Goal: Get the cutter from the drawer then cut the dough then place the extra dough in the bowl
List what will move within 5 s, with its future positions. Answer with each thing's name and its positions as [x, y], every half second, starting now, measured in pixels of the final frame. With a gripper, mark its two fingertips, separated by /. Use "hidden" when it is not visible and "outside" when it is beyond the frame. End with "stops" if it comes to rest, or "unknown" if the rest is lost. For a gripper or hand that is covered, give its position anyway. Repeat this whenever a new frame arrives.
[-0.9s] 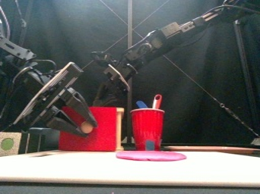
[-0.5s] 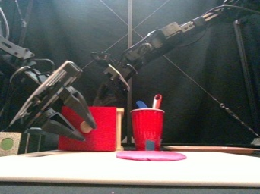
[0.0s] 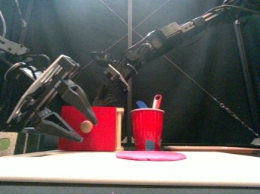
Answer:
robot's left gripper: [76, 133]/[95, 110] [99, 94]/[108, 66] [101, 43]/[96, 13] [87, 54]/[84, 39] [68, 53]/[66, 46] [63, 56]/[61, 51] [63, 57]/[59, 52] [62, 58]/[59, 54] [62, 59]/[58, 54] [62, 61]/[58, 57] [62, 64]/[58, 60]
robot's right gripper: [99, 111]/[99, 111] [98, 110]/[98, 111] [95, 106]/[95, 106] [97, 84]/[97, 84] [103, 68]/[104, 69] [96, 75]/[100, 83] [89, 96]/[93, 101] [89, 107]/[93, 110] [90, 112]/[94, 114] [91, 112]/[92, 113] [89, 99]/[91, 101]

